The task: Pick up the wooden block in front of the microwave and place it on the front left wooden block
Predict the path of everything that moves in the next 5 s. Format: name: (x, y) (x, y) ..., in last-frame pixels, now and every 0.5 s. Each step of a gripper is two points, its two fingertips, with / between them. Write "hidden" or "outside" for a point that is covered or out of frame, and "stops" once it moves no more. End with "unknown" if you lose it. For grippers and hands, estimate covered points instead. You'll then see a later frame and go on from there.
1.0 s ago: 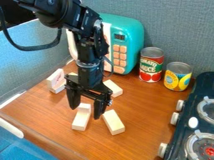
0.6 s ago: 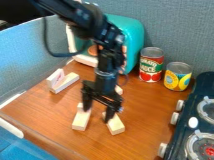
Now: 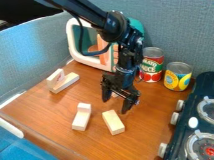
light wooden block: (112, 89) (112, 89) (112, 89) (112, 89) (112, 89) (112, 89) (112, 89) (111, 88) (106, 92) (94, 101) (81, 110)
black robot gripper: (105, 102)/(123, 113) (98, 98)/(119, 102) (95, 101)/(117, 100) (93, 102)/(114, 98) (93, 92)/(112, 86) (95, 86)/(112, 78) (105, 93)/(119, 86) (106, 93)/(119, 88) (101, 97)/(114, 94) (87, 105)/(102, 105) (73, 113)/(90, 117)

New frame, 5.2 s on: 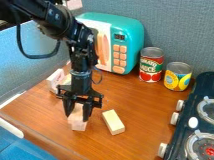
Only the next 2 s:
light wooden block: (77, 114) (71, 118) (73, 121) (78, 118) (81, 116)
black robot gripper: (68, 117)/(85, 121) (61, 120)/(79, 125) (64, 123)/(81, 128) (69, 121)/(86, 124) (72, 119)/(89, 122)

